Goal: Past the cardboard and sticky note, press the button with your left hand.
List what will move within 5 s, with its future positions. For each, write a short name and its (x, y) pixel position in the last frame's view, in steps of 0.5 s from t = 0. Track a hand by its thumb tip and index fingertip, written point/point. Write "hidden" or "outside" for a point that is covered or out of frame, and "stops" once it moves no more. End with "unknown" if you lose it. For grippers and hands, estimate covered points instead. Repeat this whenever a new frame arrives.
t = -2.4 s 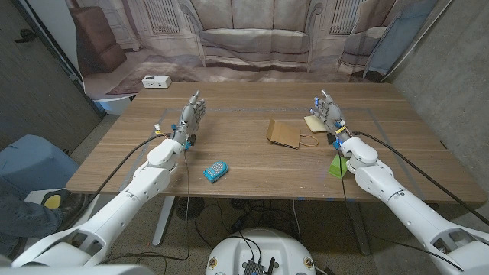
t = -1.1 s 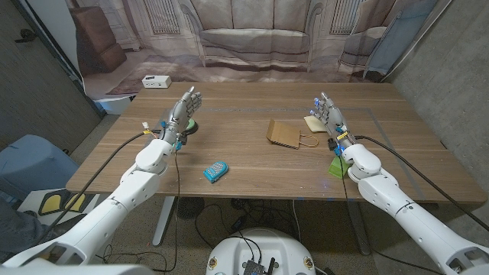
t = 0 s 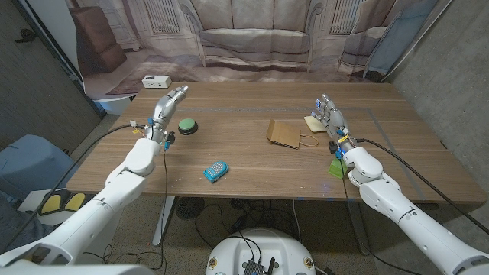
left robot hand: (187, 87)/(182, 87) (189, 89)/(180, 86) (190, 92)/(178, 86) (191, 97)/(177, 88) (193, 101)/(179, 93) (195, 106)/(181, 98) (196, 112)/(183, 104) (197, 116)/(184, 109) (201, 121)/(189, 113) (204, 124)/(192, 118) (205, 126)/(195, 122)

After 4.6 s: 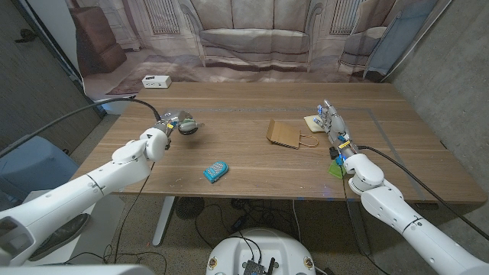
left robot hand: (204, 125)/(193, 119) (205, 127)/(196, 123) (205, 128)/(197, 125) (205, 129)/(197, 126) (205, 129)/(197, 126) (205, 130)/(197, 126) (205, 128)/(195, 125) (206, 127)/(194, 123) (206, 124)/(193, 118) (206, 119)/(195, 113) (207, 112)/(196, 105)

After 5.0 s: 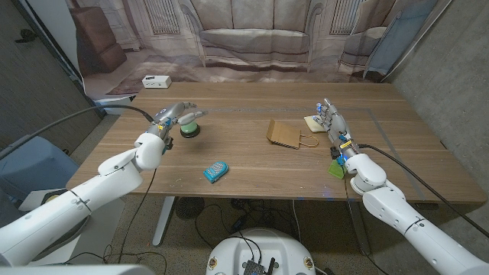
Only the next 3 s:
left robot hand: (207, 112)/(196, 105) (209, 107)/(198, 99) (211, 105)/(202, 99) (212, 100)/(206, 97) (212, 96)/(209, 93) (212, 92)/(212, 91) (210, 87)/(216, 90)

